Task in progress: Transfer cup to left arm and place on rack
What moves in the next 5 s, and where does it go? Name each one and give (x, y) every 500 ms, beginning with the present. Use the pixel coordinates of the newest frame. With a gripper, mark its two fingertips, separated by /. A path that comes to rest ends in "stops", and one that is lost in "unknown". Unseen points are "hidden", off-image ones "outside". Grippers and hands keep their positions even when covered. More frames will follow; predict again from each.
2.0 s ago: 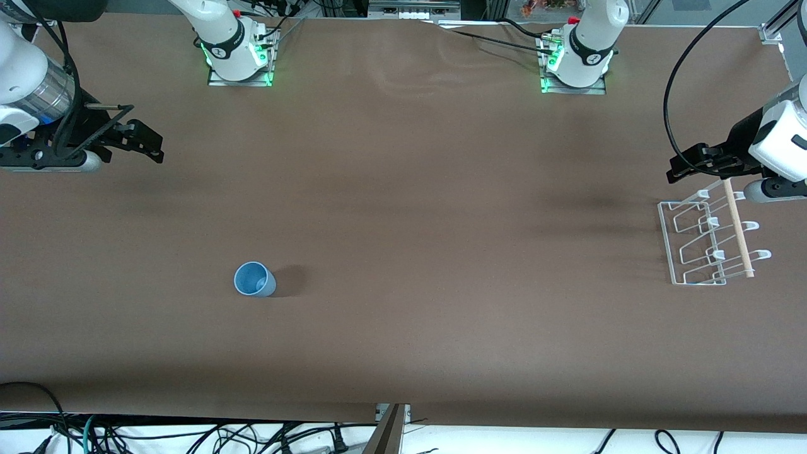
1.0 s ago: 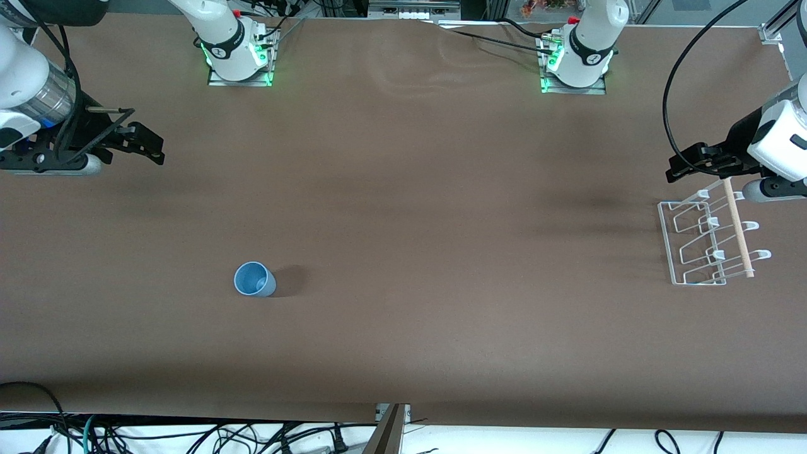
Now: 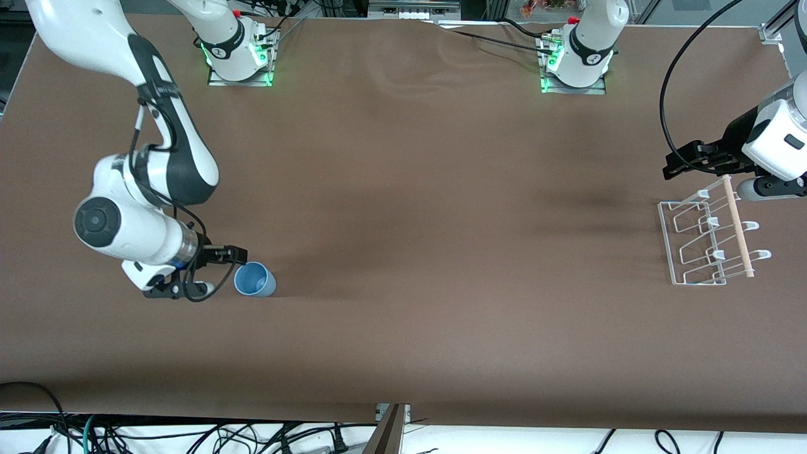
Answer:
blue plastic cup: (255, 280) (255, 280) (255, 280) (256, 281) (298, 281) (378, 259) (452, 215) (482, 187) (487, 183) stops
robot's left gripper: (666, 174)/(713, 171) (669, 174)/(716, 171) (668, 175)/(716, 171) (669, 176)/(717, 173) (669, 177)/(717, 174) (658, 165)/(705, 162) (615, 154)/(657, 160) (609, 171)/(645, 196) (606, 198)/(630, 238) (612, 200)/(632, 242) (612, 202)/(631, 245)
robot's right gripper: (206, 262)/(242, 261) (210, 279)/(246, 278) (221, 282)/(249, 281) (236, 283)/(238, 283) (273, 282)/(274, 283) (362, 258)/(363, 259) (441, 194)/(443, 195) (468, 175)/(469, 176) stops

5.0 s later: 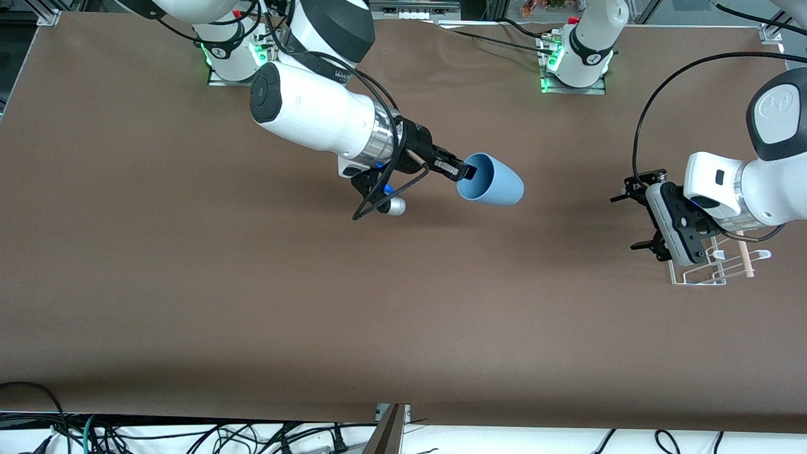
blue plastic cup: (490, 180) (490, 180) (491, 181) (491, 183) (490, 184) (488, 185) (502, 185) (520, 185) (593, 201) (698, 194) (720, 203)
robot's left gripper: (614, 201)/(632, 245) (578, 202)/(589, 249) (530, 179)/(532, 227) (502, 163)/(501, 212) (488, 172)/(488, 210) (488, 172)/(488, 211) (493, 168)/(493, 207) (521, 168)/(523, 205) (604, 183)/(614, 217) (683, 179)/(700, 213) (715, 183)/(736, 212)
robot's right gripper: (471, 172)/(473, 173) (472, 173)/(473, 174) (472, 173)/(474, 174) (472, 175)/(474, 176) (471, 177)/(473, 178) (469, 178)/(473, 180) (411, 191)/(431, 214) (278, 203)/(300, 232) (179, 218)/(208, 241) (147, 222)/(181, 241) (137, 200)/(177, 210)

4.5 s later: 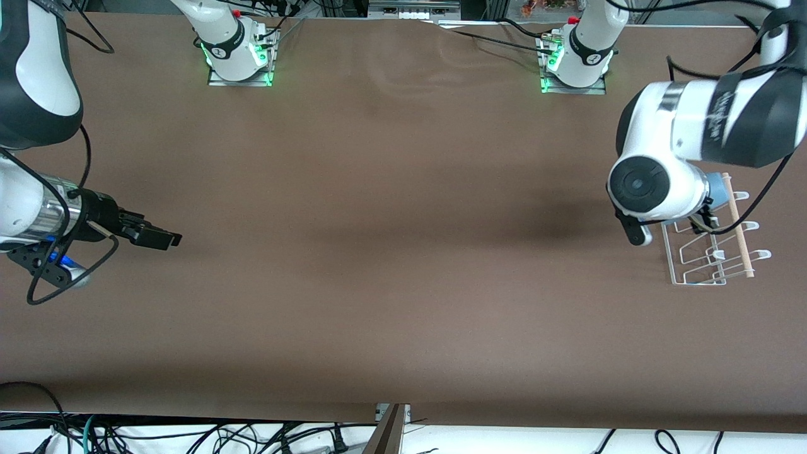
blue plastic cup: (706, 193) (722, 204) (737, 215) (750, 226) (736, 235) (728, 240) (712, 257) hidden hidden hidden hidden
robot's left gripper: (689, 179)/(705, 213) (716, 183)/(736, 212) (739, 202)/(759, 230) (745, 218)/(765, 244) (733, 225)/(750, 251) (729, 227)/(746, 252) (724, 226)/(745, 257) (723, 226)/(760, 253) (691, 218)/(741, 232) (658, 214)/(709, 220) (682, 218)/(732, 222)
robot's right gripper: (144, 221)/(179, 240) (135, 196)/(176, 205) (97, 175)/(138, 179) (90, 179)/(134, 180) (88, 180)/(133, 180) (91, 178)/(137, 177) (94, 180)/(140, 179) (94, 183)/(141, 181) (112, 179)/(158, 175) (120, 160)/(170, 153) (108, 156)/(159, 150)

